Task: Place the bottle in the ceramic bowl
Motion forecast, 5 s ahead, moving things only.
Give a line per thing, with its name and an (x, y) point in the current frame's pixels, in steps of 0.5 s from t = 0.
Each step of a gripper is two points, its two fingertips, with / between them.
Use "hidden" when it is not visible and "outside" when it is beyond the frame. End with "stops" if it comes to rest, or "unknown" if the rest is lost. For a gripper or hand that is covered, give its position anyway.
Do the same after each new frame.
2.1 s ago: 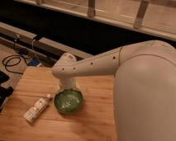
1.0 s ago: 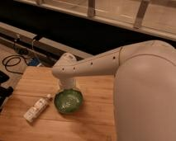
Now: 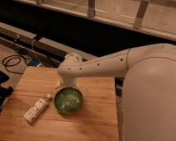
robot's right gripper: (57, 90)/(77, 89) (41, 87)/(61, 87) (45, 87)/(65, 86) (41, 93)/(62, 88) (27, 103)/(49, 94) (27, 104)/(49, 94) (24, 106)/(46, 96) (24, 106)/(46, 96) (19, 105)/(40, 95) (20, 105)/(40, 96) (28, 105)/(48, 96)

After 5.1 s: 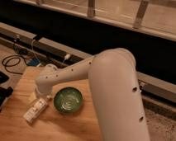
white labelled plastic bottle: (37, 109) (37, 109) (37, 110) (38, 112) (39, 116) (38, 116) (37, 114) (38, 111) (45, 104) (55, 96) (64, 92)
green ceramic bowl: (68, 101) (68, 101) (68, 101) (68, 101) (68, 101) (68, 101) (68, 101) (68, 101) (70, 100) (74, 98) (79, 95)
robot's right gripper: (30, 105)/(49, 96) (30, 108)/(49, 99) (28, 110)/(47, 101) (25, 113)/(44, 103) (27, 113)/(38, 106) (30, 108)/(31, 108) (28, 104)/(30, 103) (28, 99)/(29, 99) (37, 92)/(38, 91) (53, 82)/(54, 82) (65, 79)/(66, 79)

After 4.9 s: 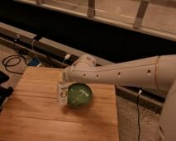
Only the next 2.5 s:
white labelled plastic bottle: (63, 92) (68, 91) (72, 90) (73, 90) (73, 90) (76, 90)
robot's right gripper: (63, 79)/(64, 79) (68, 78)/(69, 77) (74, 77)/(75, 77) (73, 79)/(78, 79) (68, 79)/(83, 78) (67, 79)/(84, 78)

